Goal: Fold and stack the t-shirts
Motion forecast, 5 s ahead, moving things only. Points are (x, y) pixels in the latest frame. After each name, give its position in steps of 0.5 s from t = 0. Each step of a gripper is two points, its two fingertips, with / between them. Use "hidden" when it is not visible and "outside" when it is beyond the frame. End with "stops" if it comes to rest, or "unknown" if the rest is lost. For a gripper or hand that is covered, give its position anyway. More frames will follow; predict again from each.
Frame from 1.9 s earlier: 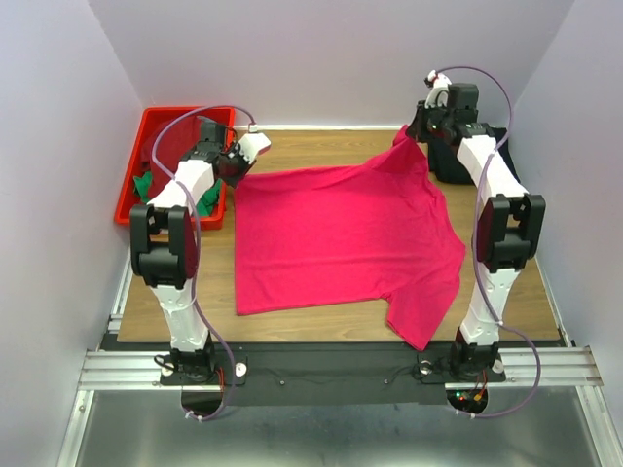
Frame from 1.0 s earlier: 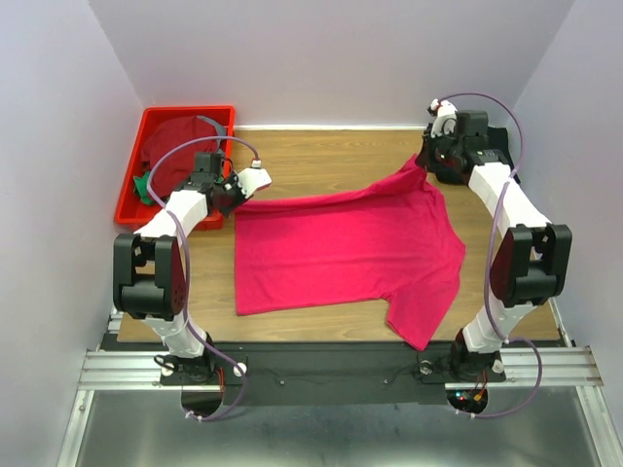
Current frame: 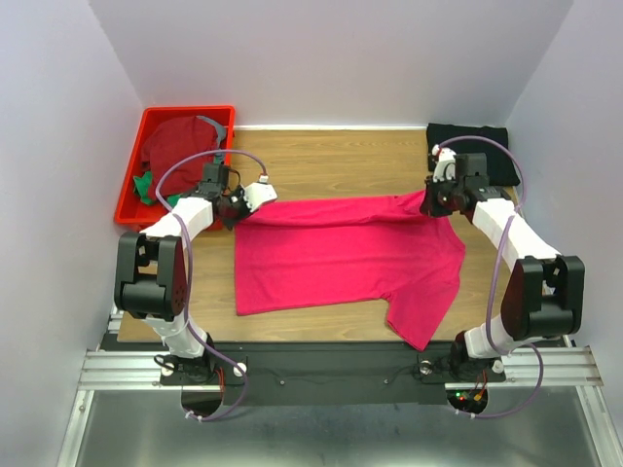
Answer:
robot's left gripper: (243, 218)/(243, 218) (244, 231)/(247, 238) (267, 203)/(272, 217) (355, 194)/(360, 205) (385, 211)/(391, 221) (395, 224)/(395, 224) (391, 241)/(391, 241) (375, 258)/(374, 269) (328, 207)/(332, 214) (268, 212)/(273, 215) (249, 202)/(253, 204)
robot's right gripper: (421, 209)/(421, 209) (422, 227)/(422, 227) (420, 238)/(438, 231) (427, 196)/(436, 196) (429, 198)/(436, 198) (432, 198)/(439, 199) (435, 200)/(442, 200) (437, 200)/(444, 201) (454, 199)/(462, 199) (443, 189)/(450, 189) (440, 195)/(446, 195)

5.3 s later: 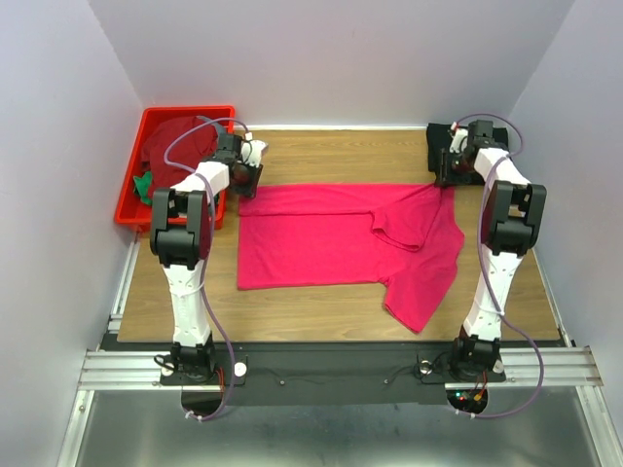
robot's left gripper: (249, 193)/(255, 195) (244, 183)/(254, 189) (241, 232)/(250, 239) (233, 258)/(240, 267) (228, 264)/(234, 276) (230, 269)/(236, 281) (236, 275)/(241, 286) (236, 273)/(241, 284) (236, 273)/(242, 284) (237, 276)/(241, 287) (238, 279)/(242, 291)
robot's right gripper: (436, 185)/(444, 185) (437, 167)/(452, 165) (436, 240)/(445, 238) (439, 255)/(455, 250) (453, 268)/(461, 259) (441, 301)/(446, 290) (438, 300)/(444, 290) (433, 291)/(439, 280) (434, 297)/(436, 293) stops

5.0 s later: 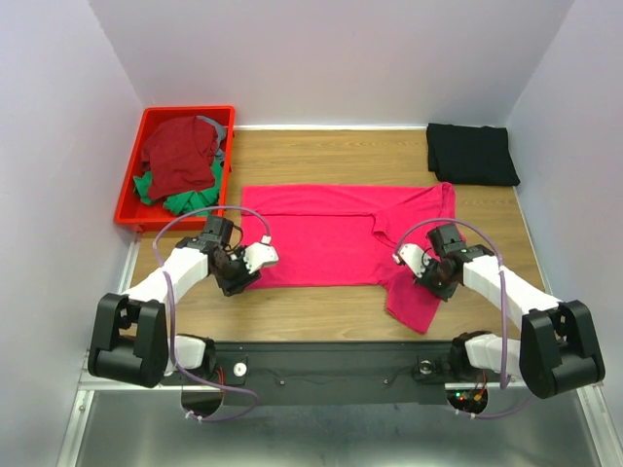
pink t-shirt: (351, 241) (351, 241) (350, 239) (352, 232) (352, 226) (352, 222) stops
robot's left gripper: (238, 279)/(242, 291) (239, 286)/(239, 286) (240, 272)/(240, 272) (242, 260)/(242, 260) (245, 238)/(245, 238) (246, 221)/(246, 221) (245, 214)/(245, 214) (244, 215)/(247, 219) (236, 211)/(242, 219) (239, 242)/(247, 251) (242, 240)/(250, 249)
robot's right gripper: (435, 294)/(435, 294) (438, 289)/(438, 289) (442, 275)/(442, 275) (451, 249)/(451, 249) (444, 226)/(444, 226) (437, 211)/(437, 211) (436, 201)/(436, 201) (428, 210)/(435, 200) (461, 220)/(474, 214) (450, 238)/(460, 236) (451, 241)/(459, 239)

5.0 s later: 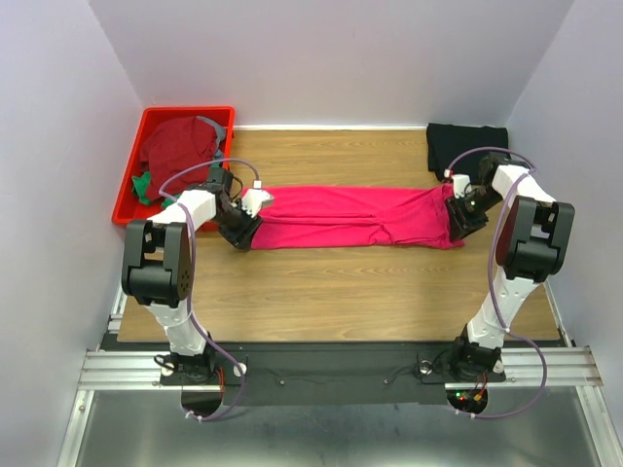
pink t-shirt: (350, 217) (350, 217) (349, 218) (348, 219) (348, 219) (348, 220) (351, 234) stops
robot's left gripper: (242, 240)/(250, 249) (245, 236)/(251, 241) (243, 241)/(243, 241) (238, 244)/(238, 244) (238, 244)/(238, 244) (238, 244)/(238, 244) (236, 255)/(236, 255) (233, 252)/(240, 261) (266, 216)/(273, 231) (328, 233)/(332, 248) (324, 229)/(330, 244)
robot's right gripper: (451, 241)/(459, 239) (453, 235)/(456, 235) (463, 239)/(463, 239) (460, 228)/(474, 224) (441, 239)/(452, 236) (451, 247)/(451, 247) (467, 263)/(467, 263) (464, 257)/(475, 252) (452, 248)/(461, 246) (442, 260)/(451, 260) (446, 262)/(455, 262)

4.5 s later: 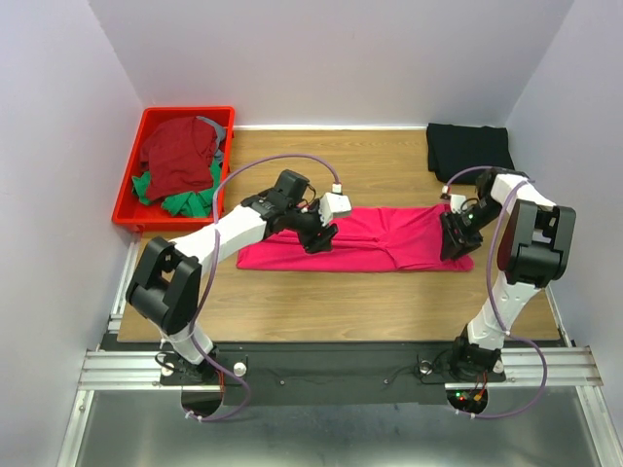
robot's left gripper: (328, 233)/(332, 248) (324, 229)/(330, 244) (304, 219)/(311, 232) (269, 211)/(279, 221) (259, 217)/(267, 223) (263, 224)/(263, 224) (266, 221)/(266, 221) (263, 237)/(263, 237) (272, 219)/(273, 220) (377, 218)/(379, 226) (407, 232)/(406, 240)
robot's right gripper: (442, 260)/(451, 260) (446, 262)/(455, 262) (442, 247)/(442, 247) (424, 217)/(424, 217) (417, 201)/(417, 201) (425, 203)/(425, 203) (424, 211)/(424, 211) stops

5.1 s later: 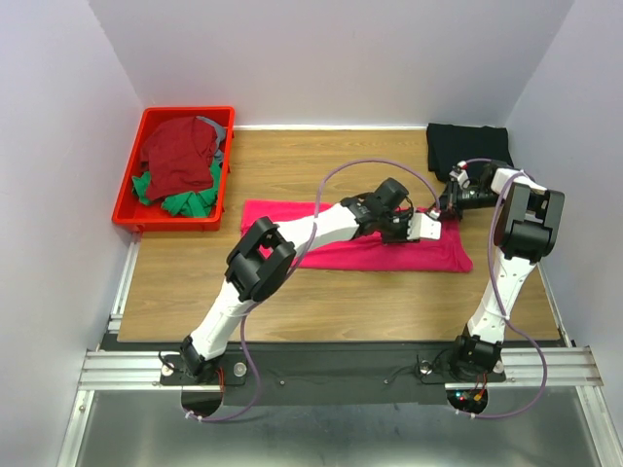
robot's left gripper: (408, 233)/(407, 241) (404, 237)/(402, 248) (409, 233)/(408, 240) (406, 234)/(406, 234) (392, 226)/(392, 226) (396, 224)/(396, 224) (387, 206)/(387, 212) (366, 209)/(368, 218) (353, 213)/(355, 222) (340, 219)/(342, 224) (311, 214)/(312, 216)
robot's right gripper: (422, 216)/(422, 216) (422, 216)/(422, 216) (422, 217)/(422, 217) (422, 217)/(422, 217) (424, 220)/(424, 220) (425, 225)/(425, 225) (427, 213)/(427, 213) (422, 224)/(422, 224) (426, 247)/(426, 247) (436, 233)/(442, 236) (430, 232)/(434, 233)

